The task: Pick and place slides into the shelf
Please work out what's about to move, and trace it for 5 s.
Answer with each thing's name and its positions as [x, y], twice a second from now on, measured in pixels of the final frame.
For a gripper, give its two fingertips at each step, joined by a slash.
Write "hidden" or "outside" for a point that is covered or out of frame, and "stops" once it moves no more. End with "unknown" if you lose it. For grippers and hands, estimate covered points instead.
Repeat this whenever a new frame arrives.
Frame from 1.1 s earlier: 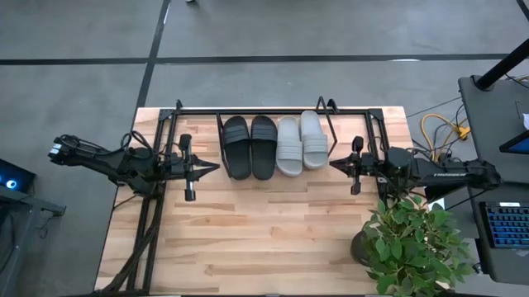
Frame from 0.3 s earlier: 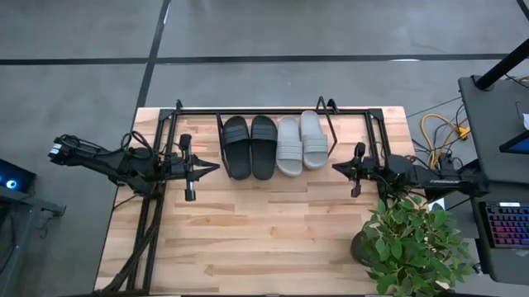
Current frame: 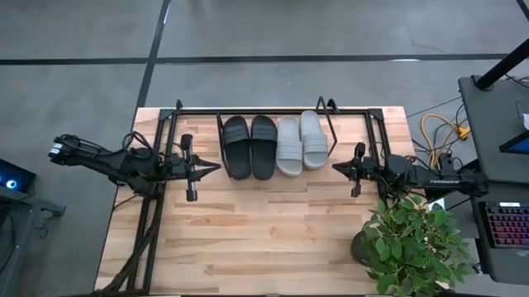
robot's left gripper: [221, 165]/[221, 165] [219, 172]/[219, 172] [217, 182]/[217, 182] [210, 168]/[210, 168] [209, 173]/[209, 173] [210, 179]/[210, 179] stops

